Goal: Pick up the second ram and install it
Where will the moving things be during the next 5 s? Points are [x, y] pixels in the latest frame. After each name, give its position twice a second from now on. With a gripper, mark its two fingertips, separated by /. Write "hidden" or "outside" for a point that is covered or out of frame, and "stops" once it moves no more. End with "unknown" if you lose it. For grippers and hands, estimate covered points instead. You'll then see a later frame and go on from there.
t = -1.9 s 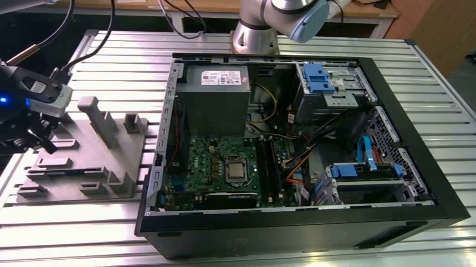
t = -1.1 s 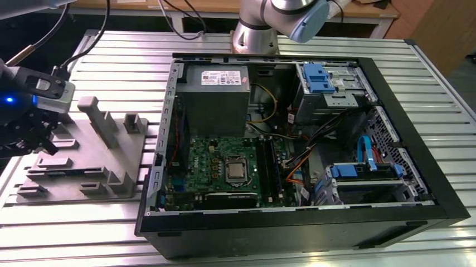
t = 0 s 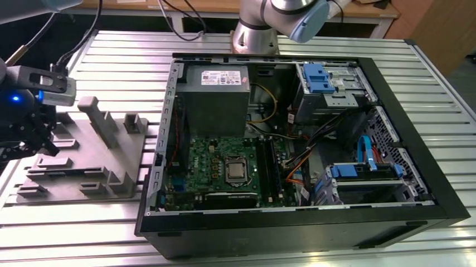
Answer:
gripper: [53, 153]/[53, 153] [53, 154]/[53, 154] [54, 154]/[54, 154] [55, 155]/[55, 155] [56, 156]/[56, 156] [57, 157]/[57, 157] [57, 159]/[57, 159] [58, 161]/[58, 162] [58, 164]/[58, 164] stops

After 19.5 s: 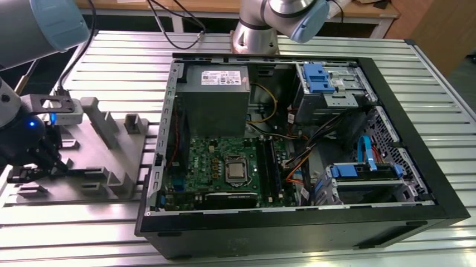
black RAM stick: [66, 174] [66, 174] [66, 174] [66, 174] [65, 173] [62, 170] [60, 168] [58, 165] [57, 162] [53, 158] [50, 154]
gripper: [63, 171]/[62, 172] [62, 171]/[62, 172] [62, 171]/[62, 172] [62, 171]/[62, 172] [61, 170]/[61, 171] [60, 168]/[59, 169] [57, 166]/[57, 167] [55, 164]/[55, 164] [51, 160]/[51, 161] [47, 156]/[47, 157] [44, 152]/[43, 152]

